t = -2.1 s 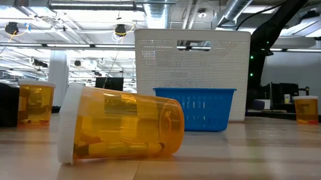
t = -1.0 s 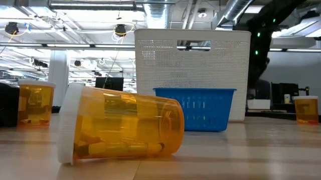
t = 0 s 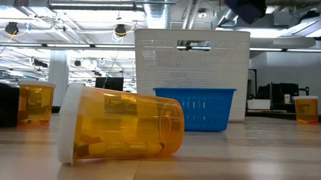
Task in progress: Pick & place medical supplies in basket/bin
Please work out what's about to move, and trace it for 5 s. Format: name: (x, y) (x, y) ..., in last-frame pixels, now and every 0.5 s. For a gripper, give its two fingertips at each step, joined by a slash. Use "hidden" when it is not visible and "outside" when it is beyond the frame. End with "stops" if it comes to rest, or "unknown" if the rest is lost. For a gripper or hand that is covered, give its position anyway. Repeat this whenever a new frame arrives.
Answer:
robot's left gripper: outside outside outside outside outside outside outside outside (103, 11)/outside (60, 62)/(43, 50) (45, 95)/(17, 99)
robot's right gripper: (237, 5)/(236, 12) outside outside outside outside outside outside outside outside outside outside

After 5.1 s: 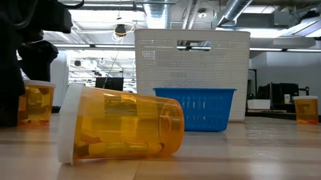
orange pill bottle with white cap: (36, 102) (37, 102) (40, 102) (50, 98) (86, 81) (131, 52) (164, 54) (189, 77) (183, 94) (178, 101) (178, 107)
robot's left gripper: (50, 94)/(23, 97) (57, 96)/(42, 97) (56, 96)/(45, 96) (63, 93)/(54, 91) (99, 78)/(93, 74) (141, 39)/(138, 30) (170, 46)/(170, 41) (194, 69)/(198, 69) (187, 80)/(190, 81) (180, 85)/(183, 87) (182, 83)/(186, 85)

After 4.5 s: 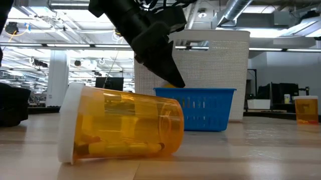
orange pill bottle with white cap: (178, 101) (178, 107) stops
robot's left gripper: (180, 85)/(183, 87) (182, 83)/(186, 85) (184, 81)/(187, 84) (173, 15)/outside (72, 61)/(4, 27) (68, 91)/outside (67, 113)/(19, 123) (58, 125)/outside (106, 131)/(71, 146) (118, 136)/(103, 152) (112, 143)/(102, 160)

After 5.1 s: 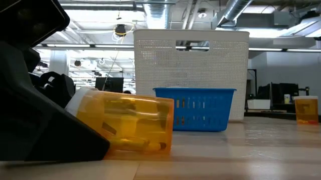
orange pill bottle with white cap: (116, 123) (107, 117) (125, 115) (130, 114) (130, 114) (130, 114) (129, 114) (133, 104) (157, 64) (185, 46) (208, 53)
robot's left gripper: (112, 142)/(103, 159) (111, 90)/(98, 93) (107, 72)/(97, 73) (121, 96)/(110, 108) (128, 105)/(117, 109) (127, 110)/(114, 111) (124, 111)/(114, 111) (128, 106)/(116, 107) (150, 44)/(137, 43) (177, 20)/(172, 23) (209, 40)/(204, 52)

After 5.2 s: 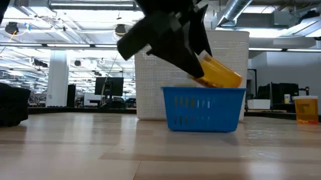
orange pill bottle with white cap: (215, 73) (202, 72) (185, 86) (182, 98) (184, 104) stops
small blue plastic basket: (203, 109) (203, 109) (198, 107) (195, 108) stops
robot's left gripper: (210, 59)/(203, 73) (198, 58)/(190, 71) (182, 75)/(171, 89) (181, 68)/(166, 86) (159, 4)/(154, 6) (121, 4)/outside outside outside outside outside outside
robot's right gripper: outside outside outside outside outside outside (294, 62)/(295, 57) (296, 65)/(302, 65) (289, 82)/(298, 82) (290, 91)/(294, 88) (294, 93)/(297, 89)

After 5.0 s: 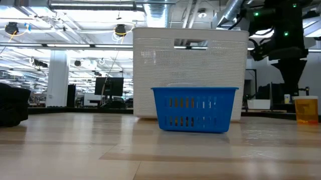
robot's right gripper: (293, 93)/(296, 90) (290, 81)/(297, 81) (285, 75)/(305, 78) (279, 76)/(304, 79) (282, 77)/(309, 78) (286, 86)/(315, 85) (277, 85)/(302, 84) (273, 92)/(295, 91) (277, 87)/(299, 86) (282, 92)/(302, 91) (278, 98)/(297, 96)

